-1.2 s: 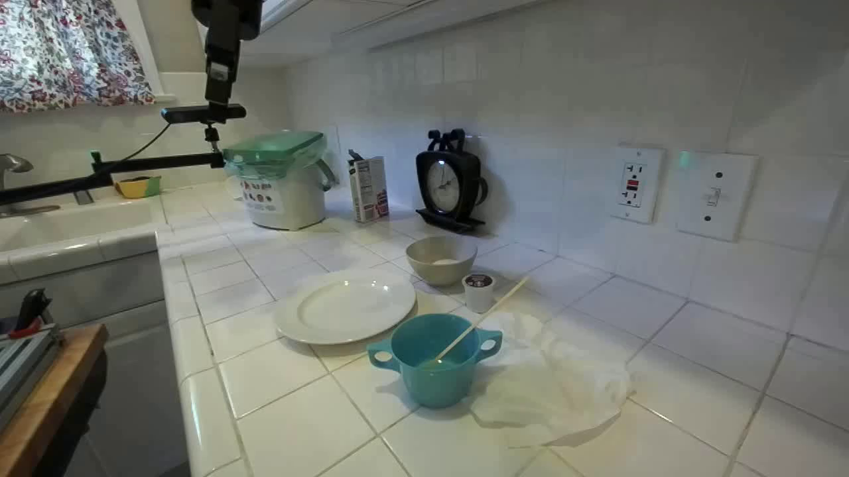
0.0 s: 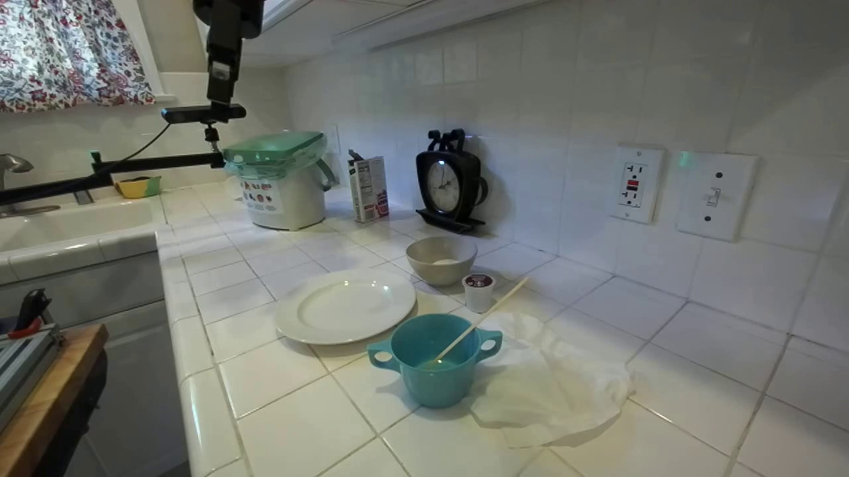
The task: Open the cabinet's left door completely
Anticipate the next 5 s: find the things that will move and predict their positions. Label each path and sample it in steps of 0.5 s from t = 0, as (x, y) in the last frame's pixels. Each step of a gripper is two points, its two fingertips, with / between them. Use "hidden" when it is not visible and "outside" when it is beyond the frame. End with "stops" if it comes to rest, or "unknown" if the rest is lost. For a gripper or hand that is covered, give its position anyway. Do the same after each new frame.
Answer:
black robot gripper: (218, 102)/(224, 103) (213, 65)/(221, 67) (211, 42)/(219, 45) outside outside outside outside outside outside outside outside

